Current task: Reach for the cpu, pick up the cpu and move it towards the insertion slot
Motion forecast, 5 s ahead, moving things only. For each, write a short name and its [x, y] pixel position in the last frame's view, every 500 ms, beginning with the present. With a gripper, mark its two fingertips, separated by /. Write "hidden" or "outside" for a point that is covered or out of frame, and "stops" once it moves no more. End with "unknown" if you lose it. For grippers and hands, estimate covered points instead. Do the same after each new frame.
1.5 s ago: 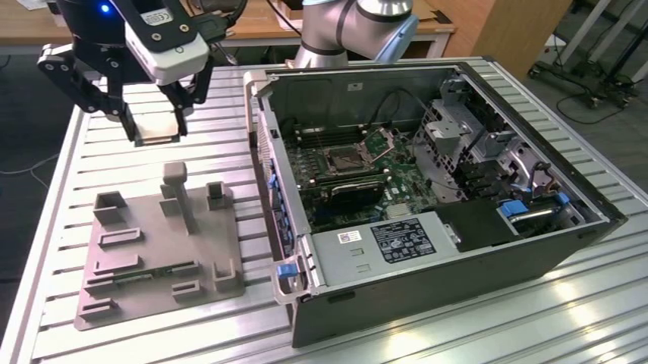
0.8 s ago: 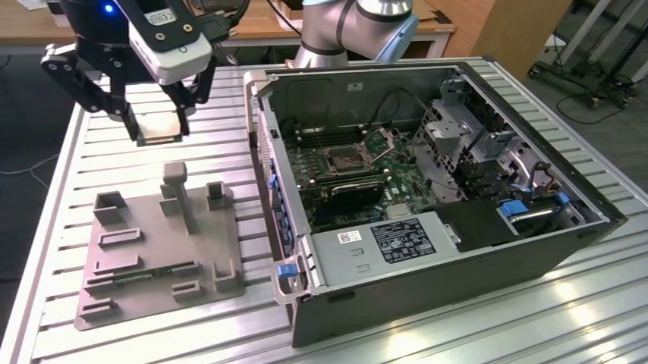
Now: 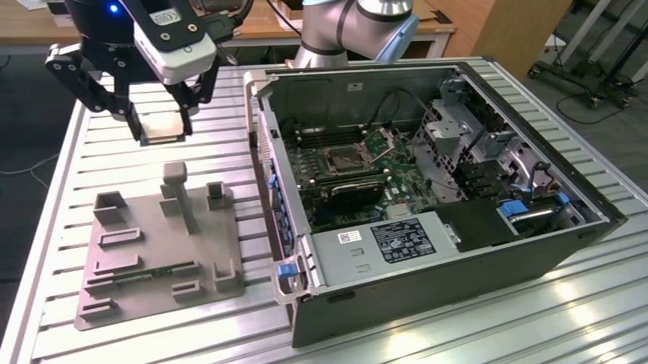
square silver CPU chip: [162, 127] [163, 127] [165, 127] [166, 127] [168, 126] [169, 126] [171, 126] [173, 126] stops
gripper: [189, 128]/[146, 132] [192, 127]/[149, 131] [193, 127]/[150, 131] [195, 127]/[152, 131] [196, 127]/[153, 131] [198, 127]/[155, 131] [199, 127]/[156, 131] [200, 127]/[157, 131] stops

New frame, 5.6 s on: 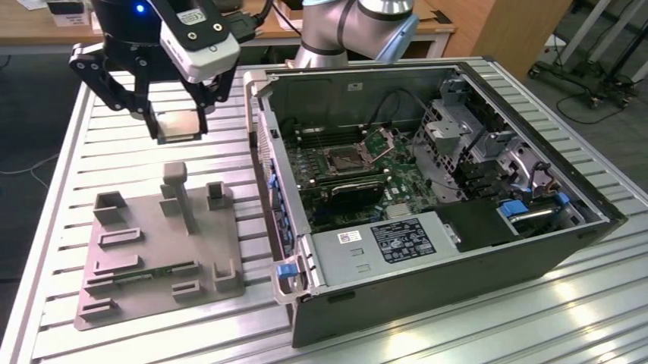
square silver CPU chip: [178, 125] [179, 125] [181, 125] [183, 125] [185, 124] [186, 124] [188, 124] [189, 124] stops
gripper: [205, 126]/[163, 130] [207, 126]/[164, 130] [208, 126]/[166, 130] [210, 126]/[168, 130] [211, 126]/[169, 130] [213, 126]/[171, 130] [214, 126]/[172, 130] [215, 126]/[174, 129] stops

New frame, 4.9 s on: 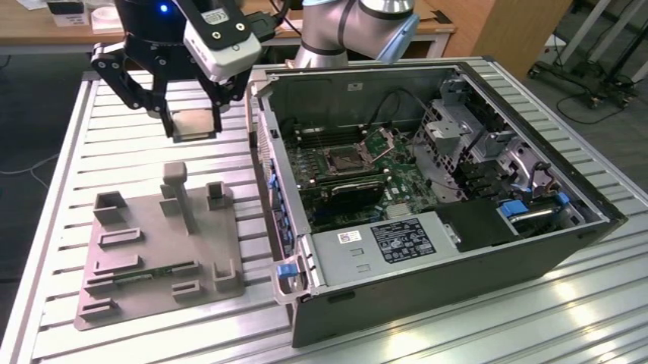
square silver CPU chip: [193, 124] [195, 124] [196, 123] [198, 123] [199, 123] [201, 123] [202, 123] [203, 123] stops
gripper: [219, 125]/[178, 129] [221, 125]/[180, 129] [222, 125]/[181, 129] [224, 125]/[183, 129] [225, 125]/[184, 129] [226, 125]/[185, 128] [228, 125]/[187, 128] [229, 124]/[188, 128] stops

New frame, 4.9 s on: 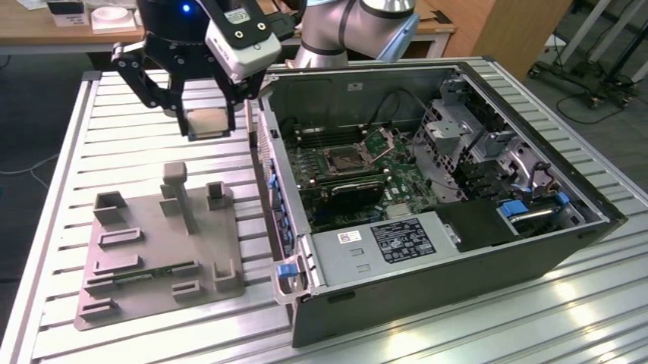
square silver CPU chip: [208, 122] [209, 122] [210, 122] [212, 122] [213, 122] [215, 122] [216, 122] [217, 122] stops
gripper: [233, 124]/[193, 128] [234, 124]/[194, 128] [236, 124]/[195, 128] [237, 124]/[197, 128] [238, 124]/[198, 127] [240, 124]/[200, 127] [241, 123]/[201, 127] [242, 123]/[202, 127] stops

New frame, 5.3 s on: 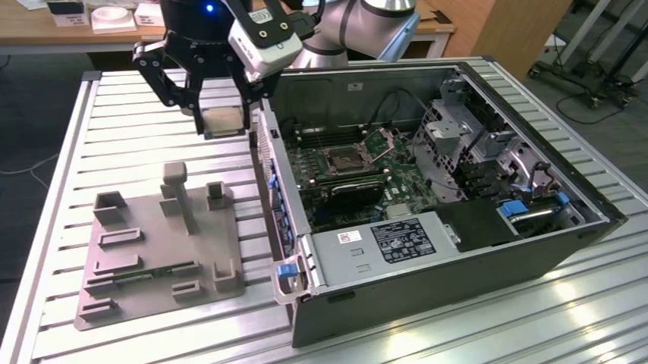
square silver CPU chip: [223, 121] [225, 121] [227, 121] [229, 121] [231, 121] [233, 120] [235, 120] [237, 120] stops
gripper: [247, 123]/[208, 127] [249, 123]/[209, 126] [251, 123]/[211, 126] [253, 122]/[214, 126] [255, 122]/[216, 126] [257, 122]/[218, 126] [258, 122]/[220, 126] [260, 122]/[222, 126] stops

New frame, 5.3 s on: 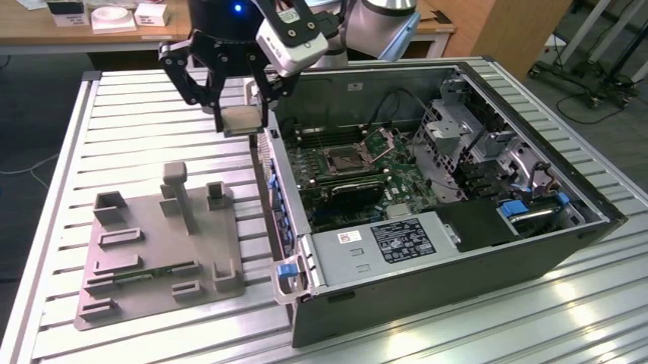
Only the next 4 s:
gripper: [265, 122]/[227, 125] [266, 121]/[228, 125] [268, 121]/[230, 125] [269, 121]/[231, 125] [271, 121]/[233, 125] [272, 121]/[235, 124] [274, 121]/[236, 124] stops

